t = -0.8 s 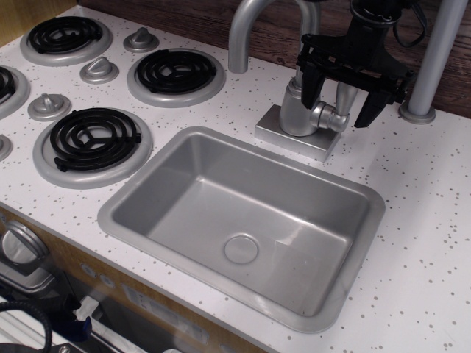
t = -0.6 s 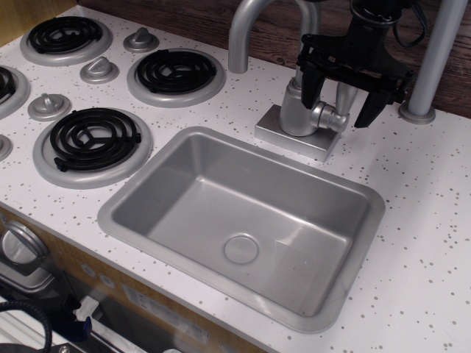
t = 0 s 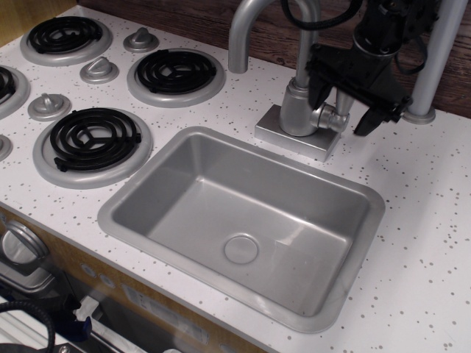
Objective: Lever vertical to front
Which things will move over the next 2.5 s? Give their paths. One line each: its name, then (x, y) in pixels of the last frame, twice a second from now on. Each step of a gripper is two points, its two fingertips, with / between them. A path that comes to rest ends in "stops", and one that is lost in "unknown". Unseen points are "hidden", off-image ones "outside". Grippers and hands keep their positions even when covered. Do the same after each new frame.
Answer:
silver faucet lever: (344, 102) (344, 102) (344, 102) (340, 109) (335, 121) (328, 140)
black robot gripper: (313, 109)/(358, 135) (321, 100)/(362, 125) (331, 86)/(359, 105) (330, 95)/(352, 108) (320, 119)/(342, 128) (317, 150)/(329, 153)

